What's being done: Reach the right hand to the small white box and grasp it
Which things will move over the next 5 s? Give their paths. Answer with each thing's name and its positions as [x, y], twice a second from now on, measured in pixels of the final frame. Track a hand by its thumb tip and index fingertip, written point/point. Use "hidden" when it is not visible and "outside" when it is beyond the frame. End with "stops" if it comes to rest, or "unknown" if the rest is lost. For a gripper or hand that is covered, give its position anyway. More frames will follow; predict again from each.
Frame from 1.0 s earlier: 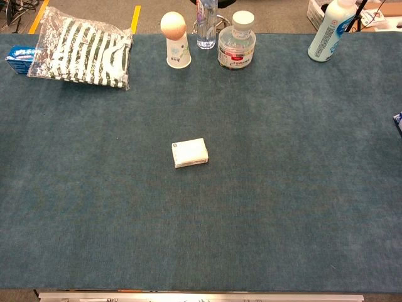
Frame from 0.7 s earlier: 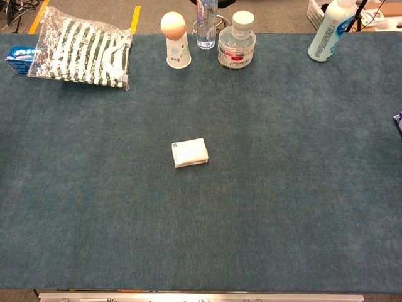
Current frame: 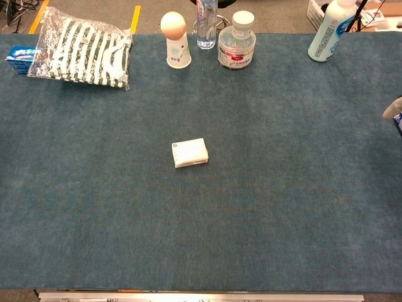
right hand: [401, 150]/[385, 117] [323, 143]/[310, 117] [278, 145]/[261, 109] [237, 154]/[220, 120] [220, 162]/[202, 131] [210, 164]/[195, 133] [202, 166]/[187, 136] [197, 166]/[187, 135] [194, 169]/[188, 141] [194, 169]/[188, 142] [194, 168]/[186, 137]

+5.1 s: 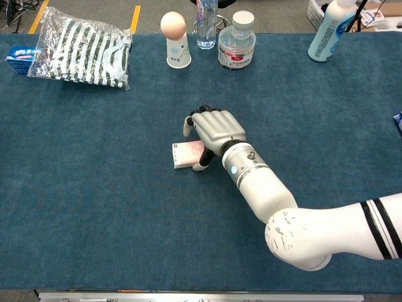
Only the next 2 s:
right hand: [194, 167]/[186, 135] [195, 167]/[190, 140] [197, 167]/[187, 127] [198, 167]/[192, 136] [201, 162]/[185, 102]

